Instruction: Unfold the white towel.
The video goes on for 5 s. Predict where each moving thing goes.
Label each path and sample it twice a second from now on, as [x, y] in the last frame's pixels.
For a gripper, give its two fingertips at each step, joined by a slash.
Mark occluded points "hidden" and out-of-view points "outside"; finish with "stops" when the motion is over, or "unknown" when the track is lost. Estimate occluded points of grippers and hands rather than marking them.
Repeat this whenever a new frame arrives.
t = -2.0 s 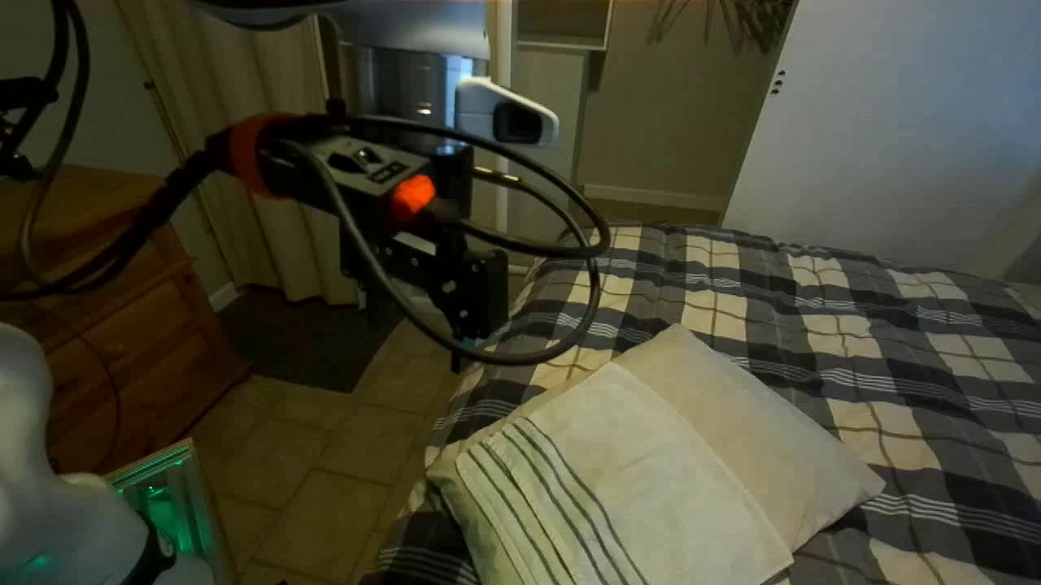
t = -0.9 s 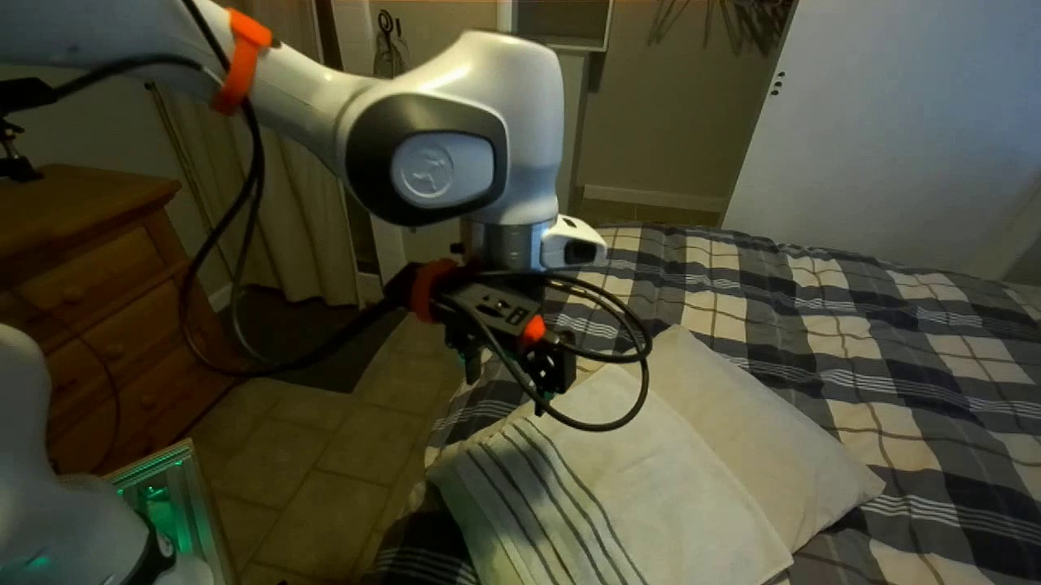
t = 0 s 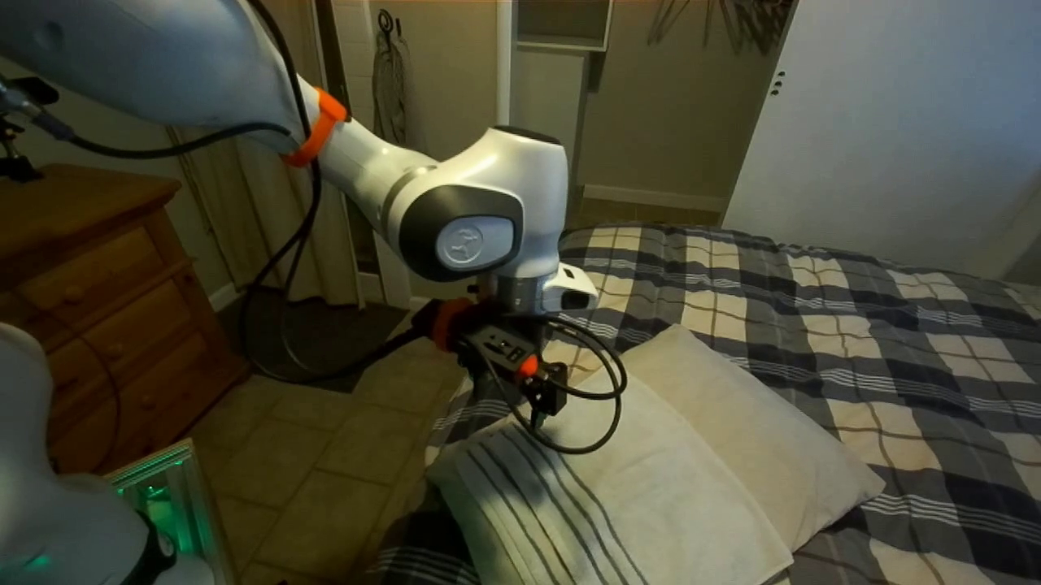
gripper: [537, 428]/[485, 398] [518, 430]/[478, 400] [531, 457]/[488, 436] [552, 450]/[509, 428] [542, 476]/[506, 441] [543, 486]/[508, 443] [522, 452]/[492, 415] [519, 453]/[492, 417] [518, 447]/[501, 424] [510, 438]/[502, 427] [510, 444]/[491, 419]

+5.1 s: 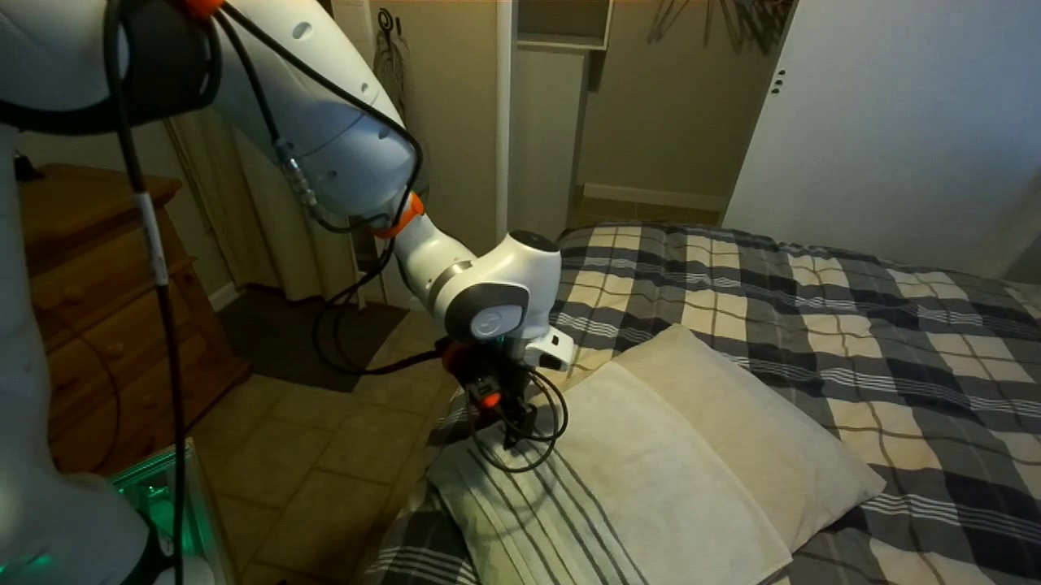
white striped towel: [615, 499] [615, 499] [615, 499] [615, 499] [615, 497] [617, 497] [620, 495] [625, 492] [626, 491] [630, 487] [634, 481]
gripper: [510, 446]/[487, 416] [507, 454]/[494, 437] [505, 449]/[503, 446] [512, 437]/[509, 435] [520, 426]/[518, 424] [535, 429]/[533, 428] [592, 394]/[590, 394] [612, 358]/[610, 358] [620, 356]/[618, 356] [663, 329]/[661, 330] [694, 297]/[692, 297]

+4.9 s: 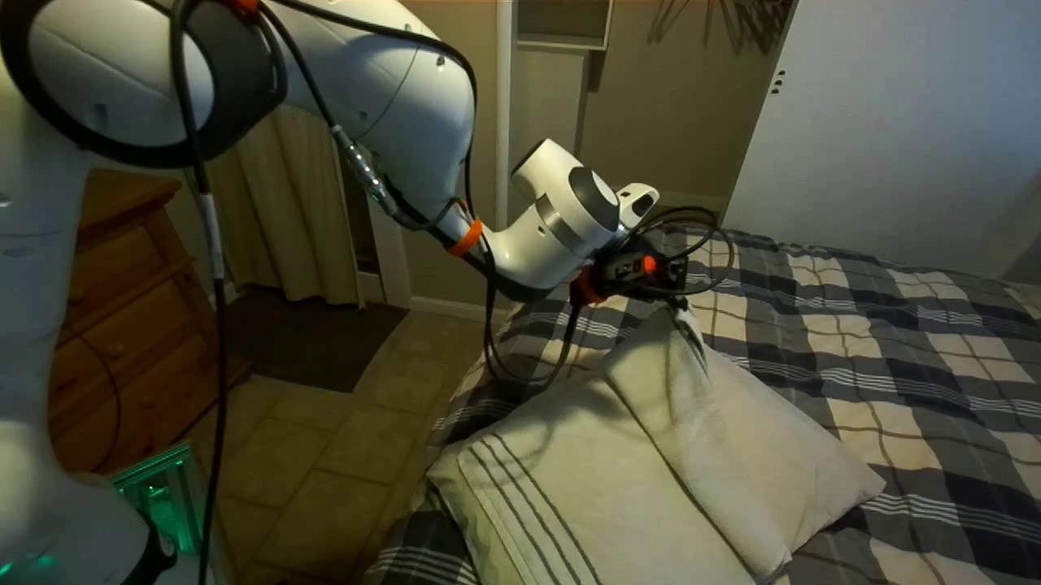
gripper: [683, 307]/[680, 307] [703, 289]/[701, 289] [717, 283]/[715, 284] [728, 271]/[726, 271] [737, 270]/[726, 274] [752, 234]/[721, 245] [760, 246]/[719, 250] [763, 308]/[723, 294] [734, 368]/[698, 337] [703, 399]/[665, 364] [716, 416]/[668, 382]

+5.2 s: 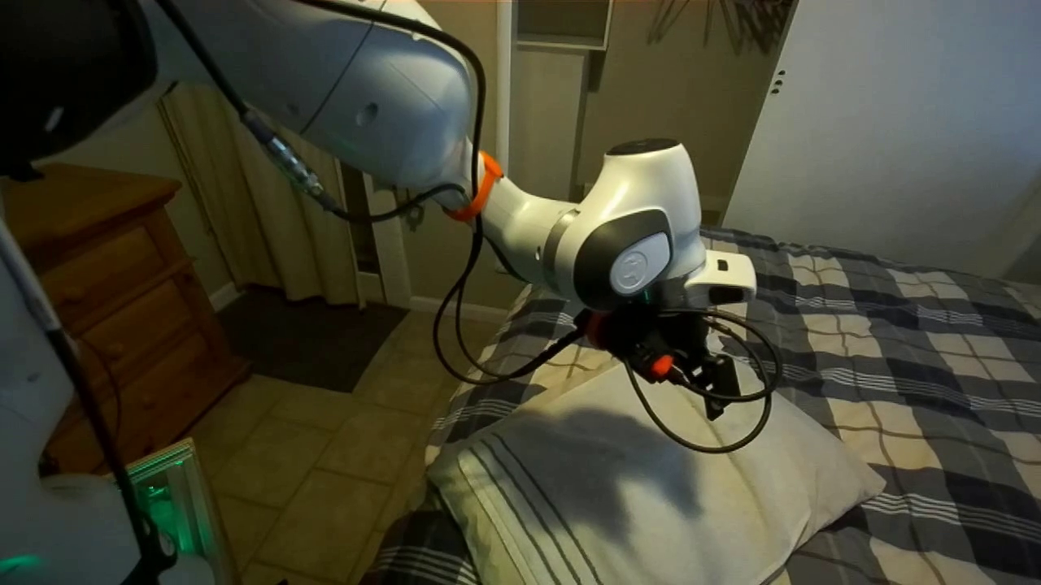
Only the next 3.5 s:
gripper: [715, 415]/[667, 382] [760, 436]/[711, 393] [814, 461]/[755, 414] [809, 470]/[753, 420] [797, 476]/[746, 423] [779, 456]/[735, 403] [779, 448]/[736, 393] [812, 471]/[764, 409]

